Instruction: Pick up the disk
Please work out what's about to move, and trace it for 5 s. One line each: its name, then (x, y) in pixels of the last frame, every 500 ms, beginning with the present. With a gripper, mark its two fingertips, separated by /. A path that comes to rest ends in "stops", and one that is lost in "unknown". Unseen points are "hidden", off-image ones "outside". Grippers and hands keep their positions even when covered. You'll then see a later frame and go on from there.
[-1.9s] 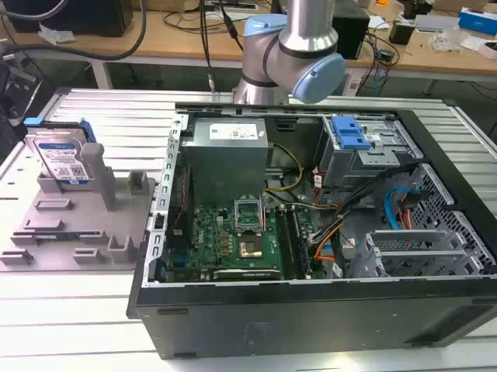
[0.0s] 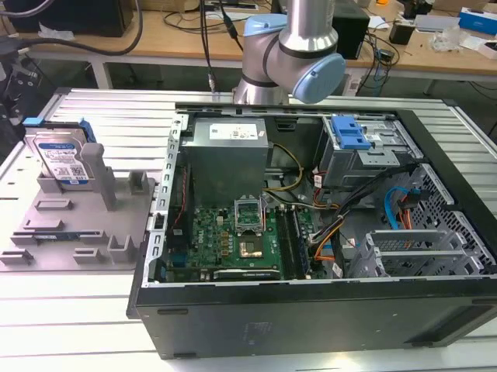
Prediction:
gripper: (20, 139)/(26, 128) (24, 140)/(26, 128) (28, 139)/(26, 127) (32, 137)/(26, 126) (33, 137)/(26, 125) (33, 136)/(26, 124) (33, 135)/(26, 123) (32, 134)/(26, 122) (31, 134)/(27, 121) stops

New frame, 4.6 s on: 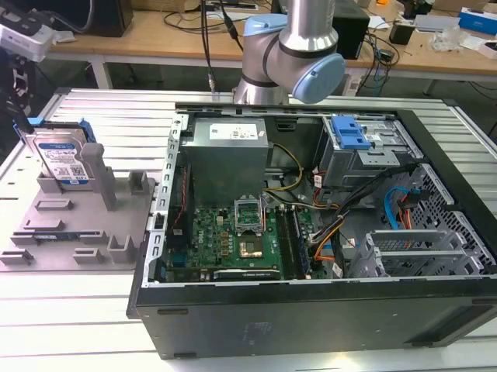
gripper: (30, 133)/(27, 120) (28, 133)/(27, 120) (26, 133)/(27, 120) (24, 133)/(26, 119) (23, 133)/(26, 119) (23, 133)/(26, 119) (25, 129)/(31, 116) (27, 126)/(35, 112) (29, 123)/(39, 108) (29, 121)/(41, 106) (22, 123)/(34, 107)

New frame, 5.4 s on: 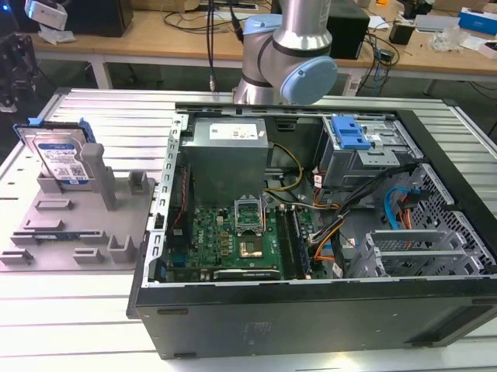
gripper: (21, 124)/(33, 109) (23, 126)/(34, 110) (24, 127)/(36, 111) (26, 129)/(37, 113) (28, 131)/(39, 115) (30, 132)/(40, 117) (30, 134)/(41, 118) (32, 136)/(42, 120) (32, 138)/(42, 122) stops

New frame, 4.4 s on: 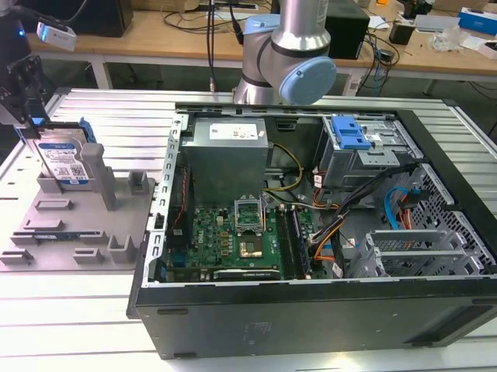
gripper: (33, 139)/(43, 123) (33, 140)/(43, 125) (34, 142)/(44, 127) (35, 144)/(44, 128) (35, 144)/(45, 129) (35, 145)/(45, 130) (36, 146)/(45, 131) (36, 147)/(45, 132) stops

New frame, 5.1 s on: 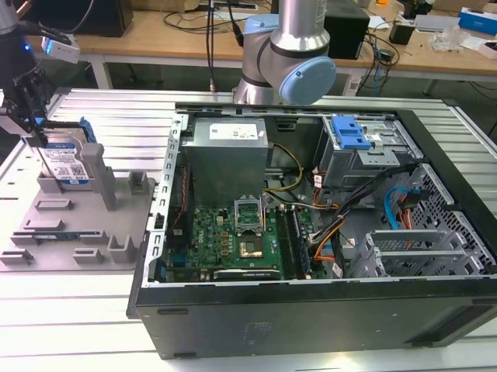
hard disk in blue caddy: (64, 155) (64, 155) (64, 155) (64, 154) (64, 154) (64, 153) (64, 151) (63, 147) (62, 142) (61, 138) (58, 129)
gripper: (39, 147)/(45, 136) (39, 147)/(45, 136) (39, 147)/(45, 136) (40, 147)/(45, 136) (40, 147)/(45, 136) (39, 146)/(45, 135) (38, 144)/(44, 133) (37, 139)/(42, 128) (35, 134)/(40, 123) (33, 129)/(38, 119) (28, 119)/(34, 108)

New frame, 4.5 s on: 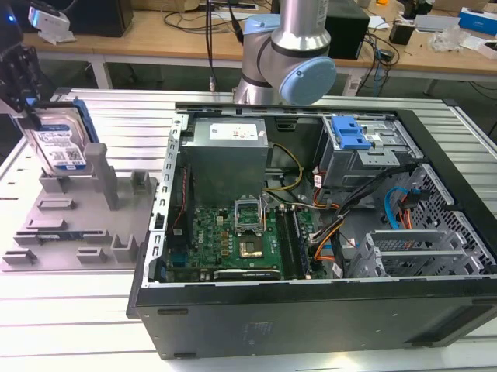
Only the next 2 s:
hard disk in blue caddy: (61, 138) (58, 129) (56, 121) (53, 112) (51, 104)
gripper: (33, 129)/(38, 119) (28, 119)/(34, 108) (24, 109)/(30, 98) (20, 99)/(26, 88) (16, 89)/(22, 78)

